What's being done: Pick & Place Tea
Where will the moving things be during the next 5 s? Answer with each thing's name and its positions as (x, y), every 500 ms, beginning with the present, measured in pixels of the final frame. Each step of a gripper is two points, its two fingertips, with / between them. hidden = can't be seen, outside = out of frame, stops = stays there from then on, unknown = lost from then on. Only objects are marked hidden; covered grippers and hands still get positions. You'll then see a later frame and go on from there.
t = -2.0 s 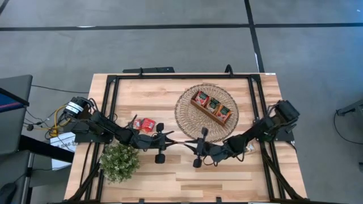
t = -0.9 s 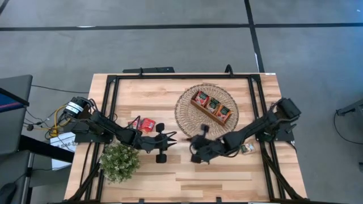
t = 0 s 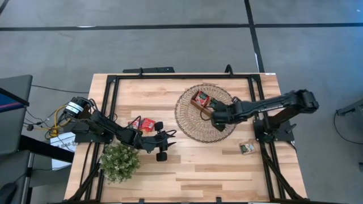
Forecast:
robot's left gripper: (176, 137)/(176, 142) (175, 138)/(176, 142) (175, 138)/(176, 142) (175, 138)/(176, 142) (175, 138)/(175, 142) (175, 138)/(175, 142) (175, 138)/(175, 142) (175, 138)/(175, 142) (175, 138)/(176, 142) (175, 136)/(175, 141) (162, 122)/(164, 127)
robot's right gripper: (223, 112)/(223, 112) (221, 115)/(221, 115) (222, 114)/(222, 114) (223, 115)/(228, 108) (226, 111)/(231, 104) (221, 119)/(225, 112) (224, 115)/(224, 114) (226, 109)/(226, 109) (224, 109)/(227, 106) (221, 110)/(225, 105) (202, 139)/(204, 133)

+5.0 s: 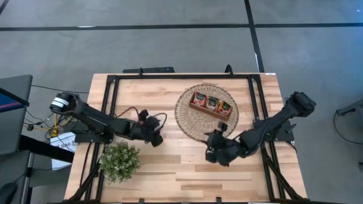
red tea packet: hidden hidden hidden hidden hidden hidden (191, 146) (191, 143) (190, 141) (189, 138) (191, 132)
robot's left gripper: (162, 122)/(164, 127) (156, 120)/(160, 127) (151, 119)/(155, 125) (143, 121)/(144, 122) (156, 121)/(156, 121) (185, 139)/(185, 139) (188, 147)/(188, 147) (188, 135)/(188, 136) (187, 130)/(187, 139) (188, 136)/(188, 138) (190, 129)/(190, 129)
robot's right gripper: (202, 139)/(204, 133) (199, 142)/(201, 138) (199, 144)/(201, 139) (199, 144)/(201, 139) (199, 144)/(201, 139) (196, 144)/(198, 138) (191, 149)/(191, 141) (192, 142)/(192, 142) (193, 138)/(193, 138) (191, 140)/(191, 140) (203, 137)/(206, 131)

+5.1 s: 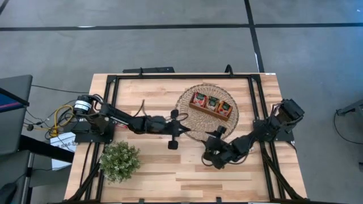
red tea packet: (191, 131) (192, 136) (193, 135) (192, 133) (189, 135) (192, 128) (198, 115) (202, 101) stops
robot's left gripper: (190, 129)/(190, 129) (189, 137)/(189, 137) (190, 133)/(190, 133) (190, 127)/(190, 134) (191, 131)/(190, 136) (192, 133)/(192, 133) (195, 111)/(195, 111) (204, 101)/(204, 101) (201, 98)/(201, 98) (198, 99)/(198, 99) (198, 101)/(198, 101)
robot's right gripper: (202, 139)/(205, 132) (192, 140)/(195, 134) (195, 136)/(195, 136) (194, 134)/(194, 134) (193, 135)/(193, 135) (194, 135)/(194, 135) (210, 131)/(212, 128) stops

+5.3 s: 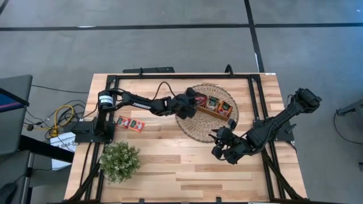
orange tea packet: (136, 125) (136, 125) (136, 125) (136, 125) (136, 125) (136, 125) (136, 125) (138, 124) (145, 126) (153, 128) (160, 130)
robot's left gripper: (197, 100)/(197, 100) (198, 104)/(198, 104) (200, 93)/(199, 97) (184, 83)/(184, 86) (138, 95)/(139, 99) (127, 107)/(131, 111) (128, 112)/(131, 116) (138, 116)/(140, 119) (168, 124)/(168, 127) (157, 122)/(159, 128) (156, 124)/(158, 129)
robot's right gripper: (210, 134)/(212, 130) (210, 134)/(212, 130) (210, 134)/(212, 130) (207, 138)/(209, 134) (205, 139)/(206, 136) stops

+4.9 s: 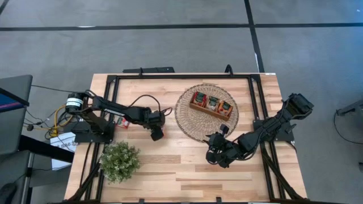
orange tea packet: (159, 130) (165, 130) (178, 134) (180, 135) (181, 135) (186, 134) stops
robot's left gripper: (155, 123)/(158, 129) (163, 127)/(163, 127) (181, 127)/(181, 127) (180, 129)/(180, 129) (180, 129)/(180, 129) (180, 126)/(180, 128) (184, 126)/(185, 135) (187, 133)/(187, 135) (184, 135)/(184, 135) stops
robot's right gripper: (204, 140)/(206, 136) (204, 139)/(205, 135) (198, 140)/(200, 136) (186, 133)/(189, 126) (184, 131)/(185, 129) (186, 129)/(186, 129) (188, 135)/(188, 135) (188, 136)/(188, 136) (190, 135)/(191, 133) (186, 139)/(187, 133) (184, 135)/(184, 135)

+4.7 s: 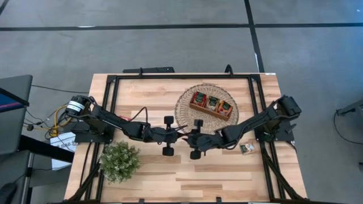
orange tea packet: (183, 135) (187, 134) (210, 117) (224, 106) (226, 108) stops
robot's left gripper: (184, 135)/(184, 135) (183, 133)/(183, 135) (180, 124)/(180, 130) (180, 124)/(180, 130) (180, 124)/(180, 130) (179, 124)/(180, 130) (172, 127)/(172, 133) (151, 112)/(153, 116) (126, 117)/(130, 122) (125, 119)/(130, 123) (125, 120)/(128, 123)
robot's right gripper: (183, 138)/(183, 135) (189, 132)/(189, 132) (216, 112)/(216, 112) (224, 110)/(224, 110) (226, 111)/(226, 110) (225, 104)/(230, 100) (206, 135)/(208, 130) (209, 144)/(210, 139) (215, 140)/(217, 136) stops

